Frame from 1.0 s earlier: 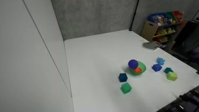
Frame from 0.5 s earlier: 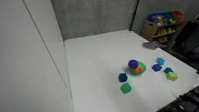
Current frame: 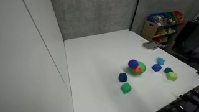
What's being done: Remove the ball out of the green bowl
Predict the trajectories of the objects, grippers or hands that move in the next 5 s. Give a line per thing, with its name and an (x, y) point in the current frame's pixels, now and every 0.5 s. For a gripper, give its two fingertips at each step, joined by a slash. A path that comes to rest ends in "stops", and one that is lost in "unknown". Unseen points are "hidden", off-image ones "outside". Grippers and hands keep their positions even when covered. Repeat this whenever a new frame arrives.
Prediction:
gripper: outside outside (187, 41)/(174, 45) (165, 44)/(153, 47) (152, 52)/(142, 55) (150, 55)/(140, 57) (150, 54)/(141, 57) (146, 58)/(137, 60) (141, 61)/(132, 63) (138, 63)/(130, 65) (138, 62)/(131, 64)

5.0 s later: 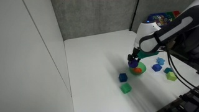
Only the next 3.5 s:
purple spiky ball: (133, 63) (139, 54) (150, 56) (153, 62) (151, 73) (152, 86) (154, 94) (155, 98)
gripper: (138, 62)/(131, 64) (143, 53)/(137, 54) (156, 54)/(150, 54) (161, 60)/(155, 61) (163, 55)/(153, 55) (171, 48)/(159, 47) (187, 40)/(174, 40) outside/(192, 27)

